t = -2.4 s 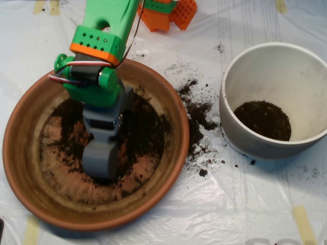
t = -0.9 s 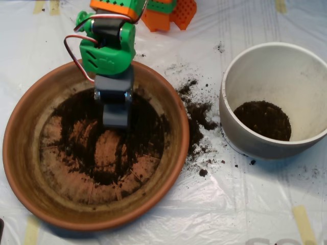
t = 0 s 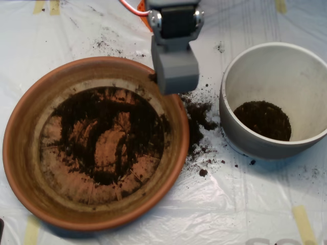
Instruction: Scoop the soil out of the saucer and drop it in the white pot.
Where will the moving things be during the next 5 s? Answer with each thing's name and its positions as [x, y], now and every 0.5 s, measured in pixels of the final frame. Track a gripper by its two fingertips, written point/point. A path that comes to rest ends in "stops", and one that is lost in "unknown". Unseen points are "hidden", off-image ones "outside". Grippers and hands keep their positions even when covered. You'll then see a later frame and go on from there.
gripper: [179, 93]/[178, 93] [277, 81]/[276, 81] [293, 77]/[255, 70] [288, 76]/[244, 66] [199, 92]/[179, 70] [142, 117]/[142, 80] [113, 120]/[128, 77] [90, 132]/[109, 85] [96, 139]/[107, 103] [90, 137]/[99, 107] [88, 125]/[94, 104]

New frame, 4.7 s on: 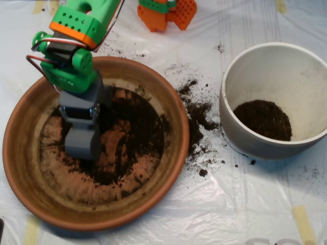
gripper: [88, 134]/[96, 106] [93, 120]/[95, 113] [100, 111]/[100, 111] [148, 95]/[148, 95] [225, 64]/[225, 64] [296, 60]/[293, 60] [293, 61]/[255, 56] [250, 64]/[217, 56] [162, 93]/[150, 72] [136, 110]/[137, 81] [136, 125]/[137, 91]

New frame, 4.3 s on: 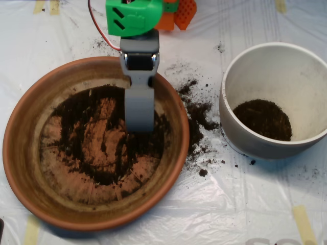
gripper: [139, 106]/[138, 79] [137, 121]/[137, 88] [133, 135]/[134, 99] [129, 139]/[130, 133] [124, 127]/[124, 124] [166, 98]/[165, 95] [249, 87]/[246, 85] [279, 92]/[247, 76] [256, 76]/[227, 60] [129, 101]/[134, 72] [72, 106]/[95, 79]

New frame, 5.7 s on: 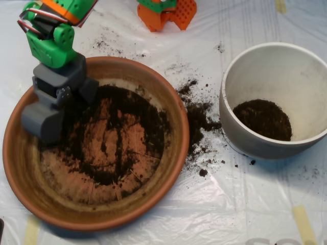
gripper: [58, 119]/[82, 96] [59, 118]/[75, 100] [60, 118]/[81, 96] [72, 124]/[78, 116] [90, 119]/[91, 118] [106, 117]/[106, 116] [130, 105]/[130, 105] [226, 96]/[226, 95] [295, 81]/[287, 78] [279, 76]/[258, 68] [274, 78]/[249, 68]

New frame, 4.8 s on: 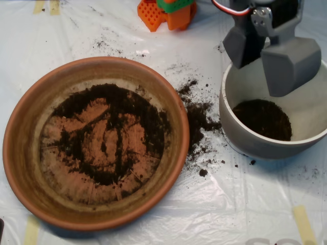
gripper: [275, 78]/[251, 69] [230, 74]/[212, 63] [156, 112]/[155, 89] [126, 120]/[134, 95] [137, 129]/[136, 96] [141, 129]/[136, 97] [144, 135]/[133, 106] [148, 129]/[146, 125] [142, 123]/[142, 123] [196, 104]/[196, 104] [278, 84]/[269, 80]

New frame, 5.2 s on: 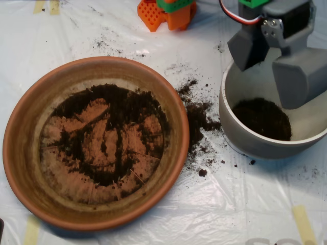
gripper: [278, 83]/[247, 67] [236, 97]/[216, 77] [129, 125]/[136, 94] [118, 129]/[129, 79] [115, 140]/[127, 84] [107, 150]/[117, 110] [119, 137]/[122, 124] [131, 126]/[131, 126] [149, 115]/[149, 115] [246, 98]/[246, 98] [287, 91]/[278, 86]

